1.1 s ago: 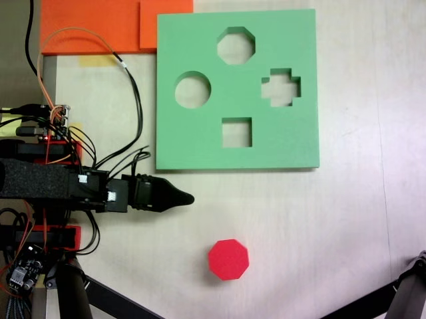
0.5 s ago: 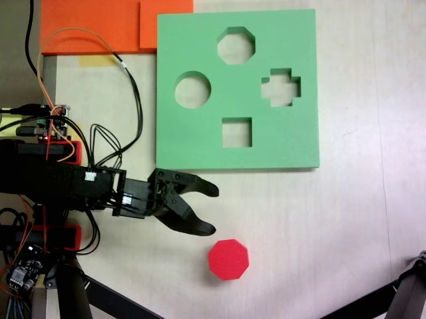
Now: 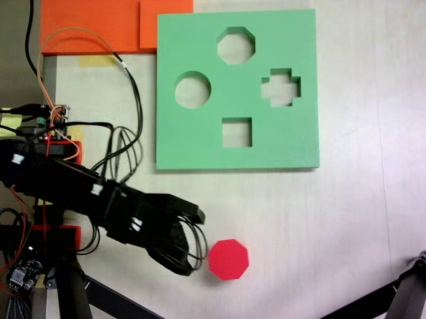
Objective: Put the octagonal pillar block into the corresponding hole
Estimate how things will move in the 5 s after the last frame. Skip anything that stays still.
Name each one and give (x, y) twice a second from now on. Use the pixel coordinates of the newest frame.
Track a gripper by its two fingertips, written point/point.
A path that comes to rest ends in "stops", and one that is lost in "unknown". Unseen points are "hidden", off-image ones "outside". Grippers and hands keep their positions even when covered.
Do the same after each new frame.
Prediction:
red octagonal pillar block: (228, 259) (228, 259) (228, 259) (226, 257) (215, 238) (208, 147) (216, 75) (232, 42) (234, 40) stops
black robot gripper: (203, 219)/(190, 271) (221, 227)/(212, 276) (231, 235)/(224, 279) (231, 238)/(224, 276) (220, 217)/(211, 254) (209, 123)/(200, 162) (214, 50)/(207, 90) (228, 19)/(220, 58) (230, 16)/(224, 57) stops

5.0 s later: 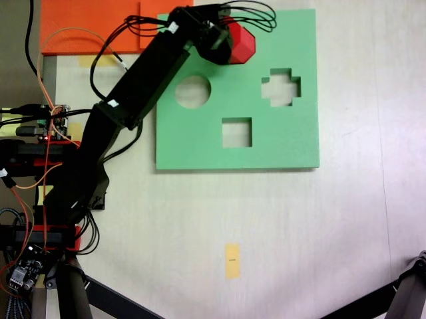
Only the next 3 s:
black robot gripper: (231, 18)/(226, 58) (231, 16)/(226, 61) (227, 35)/(223, 82) (205, 134)/(211, 172) (196, 199)/(202, 220) (197, 207)/(198, 208) (193, 205)/(194, 206)

